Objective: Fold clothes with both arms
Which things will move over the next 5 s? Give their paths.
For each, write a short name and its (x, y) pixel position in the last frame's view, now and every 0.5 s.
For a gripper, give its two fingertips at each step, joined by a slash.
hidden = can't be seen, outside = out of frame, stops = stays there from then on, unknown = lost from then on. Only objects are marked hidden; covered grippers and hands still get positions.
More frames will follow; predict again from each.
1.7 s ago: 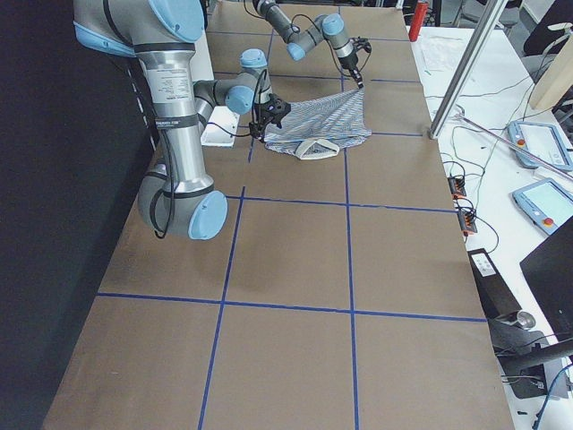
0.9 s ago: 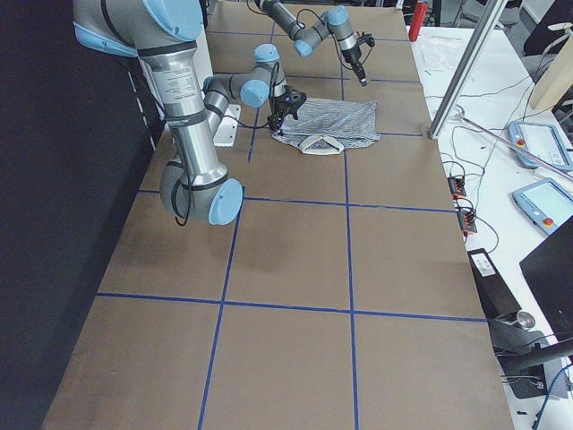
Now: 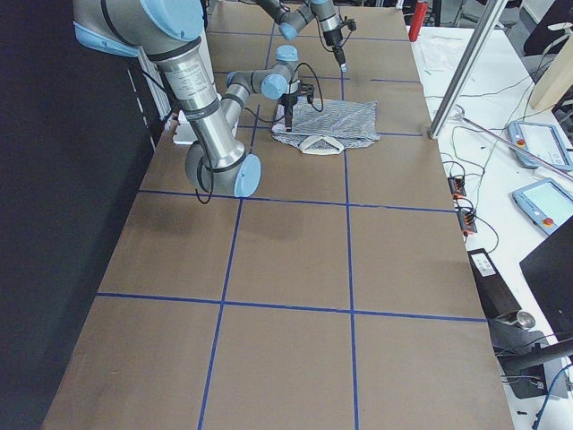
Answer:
robot's right gripper: (289, 118)/(289, 132) (286, 119)/(287, 132) (282, 125)/(282, 136) (277, 135)/(277, 147) (269, 145)/(271, 157) (275, 133)/(277, 146) (287, 124)/(288, 136) (286, 126)/(287, 133) (285, 130)/(285, 132) (285, 132)/(285, 132) (280, 139)/(280, 139)

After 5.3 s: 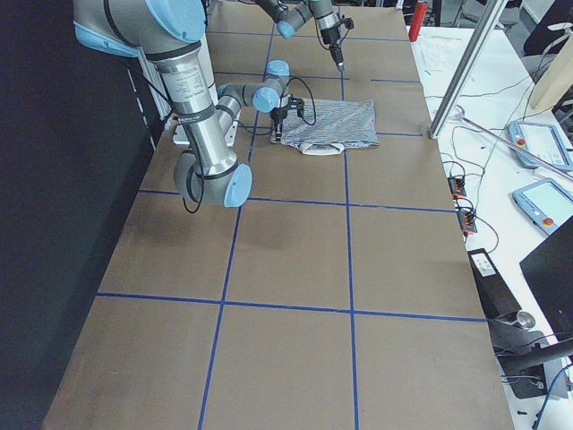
robot's right gripper: (278, 140)/(278, 141) (279, 133)/(278, 140) (281, 128)/(275, 134) (283, 128)/(273, 135) (283, 129)/(272, 138) (284, 130)/(270, 140) (283, 132)/(271, 141) (282, 134)/(272, 141) (277, 138)/(276, 138) (276, 135)/(275, 136) (272, 137)/(271, 138)

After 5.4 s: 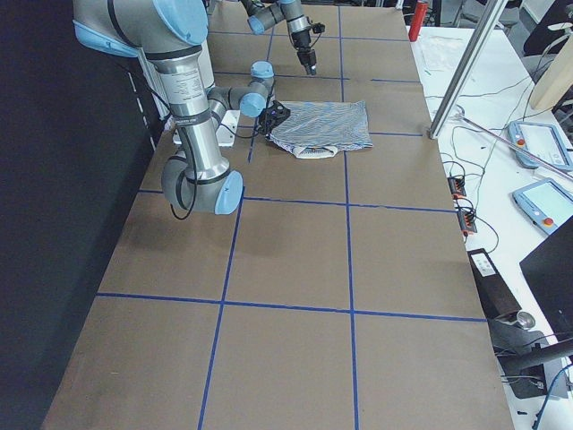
robot's left gripper: (310, 76)/(315, 77) (282, 93)/(287, 95) (272, 100)/(275, 103) (269, 102)/(272, 104) (268, 103)/(270, 105) (268, 104)/(269, 104) (267, 96)/(267, 97) (260, 81)/(260, 81) (288, 74)/(288, 74) (317, 79)/(317, 79) (350, 89)/(350, 89)
robot's right gripper: (269, 138)/(268, 139) (268, 139)/(267, 139) (267, 138)/(266, 139) (267, 138)/(266, 139) (267, 138)/(267, 139) (268, 138)/(267, 139) (266, 137)/(265, 137) (260, 122)/(259, 122) (294, 115)/(293, 116) (327, 119)/(326, 120) (361, 131)/(357, 135)

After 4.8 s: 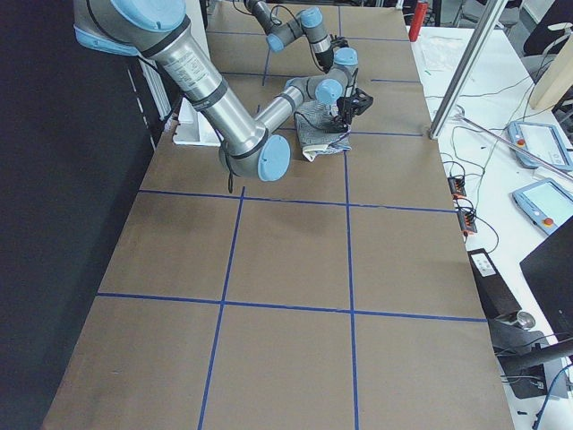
robot's left gripper: (338, 89)/(338, 89) (359, 81)/(362, 85) (348, 68)/(350, 71) (344, 41)/(343, 44) (348, 8)/(346, 11) outside outside outside outside/(320, 1) outside outside
robot's right gripper: (347, 128)/(346, 130) (378, 129)/(369, 140) (378, 144)/(368, 160) (380, 172)/(371, 192) (367, 229)/(365, 255) (350, 257)/(353, 287) (342, 262)/(346, 292) (339, 258)/(344, 288) (328, 260)/(333, 289) (322, 262)/(326, 291) (321, 262)/(325, 291)

